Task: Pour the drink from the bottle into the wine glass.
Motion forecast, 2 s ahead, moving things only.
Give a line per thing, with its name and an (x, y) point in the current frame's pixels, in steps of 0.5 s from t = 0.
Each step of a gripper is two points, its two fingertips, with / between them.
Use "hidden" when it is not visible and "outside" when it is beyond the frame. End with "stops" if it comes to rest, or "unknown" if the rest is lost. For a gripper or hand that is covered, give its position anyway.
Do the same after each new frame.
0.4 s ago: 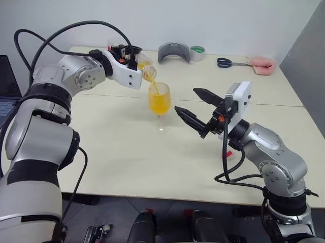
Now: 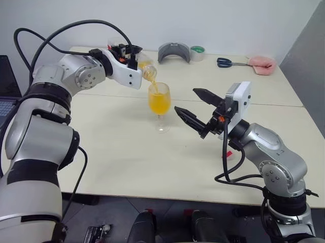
clear bottle of orange drink: (130, 57) (133, 50) (99, 56) (95, 87) (102, 105)
left gripper: (142, 49)/(134, 64) (144, 36)/(139, 54) (92, 51)/(110, 54) (86, 86)/(105, 85) (93, 103)/(113, 102)
right gripper: (175, 106)/(193, 90) (174, 105)/(192, 88) (178, 133)/(190, 108) (181, 146)/(191, 122) (182, 147)/(192, 123)

